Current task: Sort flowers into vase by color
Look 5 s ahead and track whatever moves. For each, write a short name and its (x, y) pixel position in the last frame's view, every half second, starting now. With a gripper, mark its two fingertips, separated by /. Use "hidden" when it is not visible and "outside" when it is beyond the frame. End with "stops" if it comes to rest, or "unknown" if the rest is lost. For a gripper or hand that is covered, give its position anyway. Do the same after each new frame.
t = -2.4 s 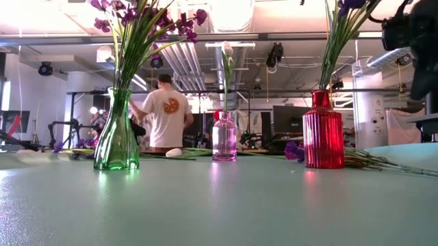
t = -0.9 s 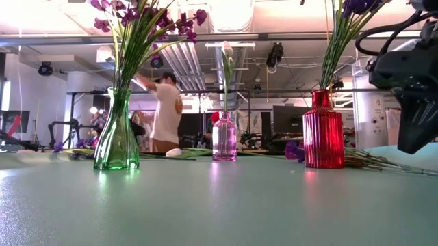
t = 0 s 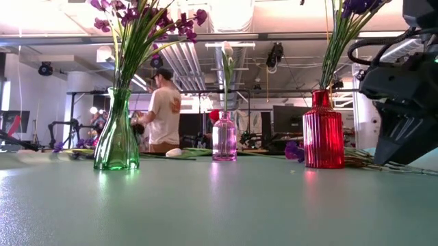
violet flower bunch with green stems: (355, 158) (355, 158) (352, 157) (352, 157) (363, 157) (377, 157) (377, 157) (376, 158) (374, 157) (373, 157) (376, 146)
robot's right gripper: (379, 160)/(394, 166) (375, 164)/(388, 168) (375, 166)/(381, 167) (384, 167)/(385, 167) (429, 161)/(429, 161) outside outside (400, 151)/(409, 152) (391, 168)/(401, 167) (393, 169)/(398, 168) (397, 167)/(398, 167)

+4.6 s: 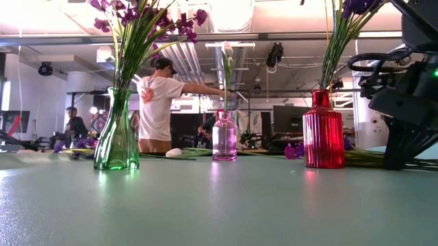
violet flower bunch with green stems: (372, 157) (377, 144) (381, 130) (378, 105) (361, 61) (326, 13) hidden hidden hidden hidden (315, 10)
robot's right gripper: (394, 169)/(397, 168) (399, 163)/(400, 163) (403, 130)/(405, 130) (402, 111)/(404, 112) (387, 60)/(389, 61) (355, 11)/(356, 12) outside outside outside outside outside

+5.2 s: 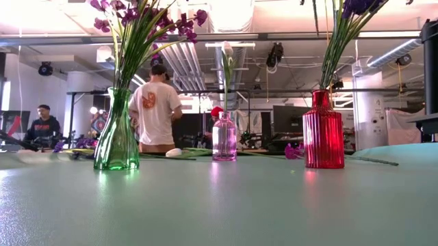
violet flower bunch with green stems: (315, 10) (315, 13) (315, 17) (312, 19) (306, 20) (299, 20) (294, 21) (291, 21) (275, 31) (240, 54) (204, 77)
robot's right gripper: outside outside (308, 2)/(308, 2) (309, 7)/(309, 8) (293, 3)/(293, 4) (287, 6)/(287, 6) (283, 11)/(283, 12) (281, 13)/(281, 14) (281, 15)/(280, 20) (281, 13)/(279, 25) (278, 12)/(277, 24)

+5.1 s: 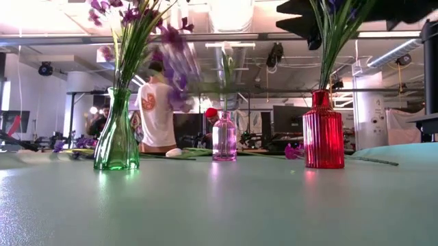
violet flower bunch with green stems: (197, 82) (197, 129) (197, 148) (197, 148) (197, 148) (197, 148) (197, 148) (198, 147) (201, 134) (207, 103) (213, 72)
robot's right gripper: (276, 11)/(275, 24) outside/(275, 3) outside (248, 5)/(255, 19) (241, 49)/(247, 59) (243, 90)/(249, 96) (243, 112)/(248, 116) (245, 137)/(250, 137) (243, 164)/(247, 162) (246, 156)/(246, 156) (246, 109)/(247, 109)

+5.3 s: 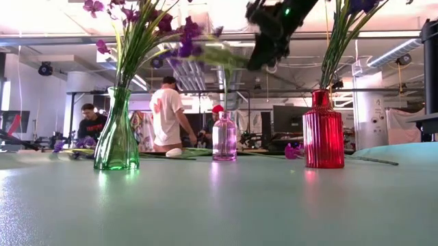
violet flower bunch with green stems: (216, 53) (257, 20) hidden hidden hidden hidden hidden hidden hidden hidden hidden
robot's right gripper: (249, 71)/(249, 71) (253, 11)/(254, 11) outside outside outside outside outside outside outside outside outside

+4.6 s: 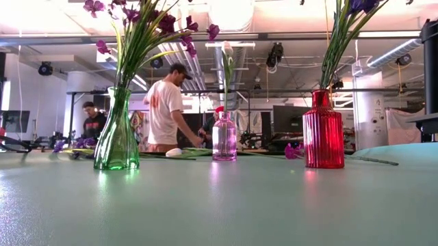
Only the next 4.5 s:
violet flower bunch with green stems: hidden hidden (287, 14) (305, 16) (301, 19) (296, 20) (291, 22) (286, 26) (279, 29) (275, 30)
robot's right gripper: outside outside outside (295, 4)/(295, 5) (293, 19)/(293, 20) (292, 26)/(292, 26) (287, 37)/(287, 38) (290, 51)/(290, 51) (287, 47)/(289, 54) (285, 40)/(289, 52)

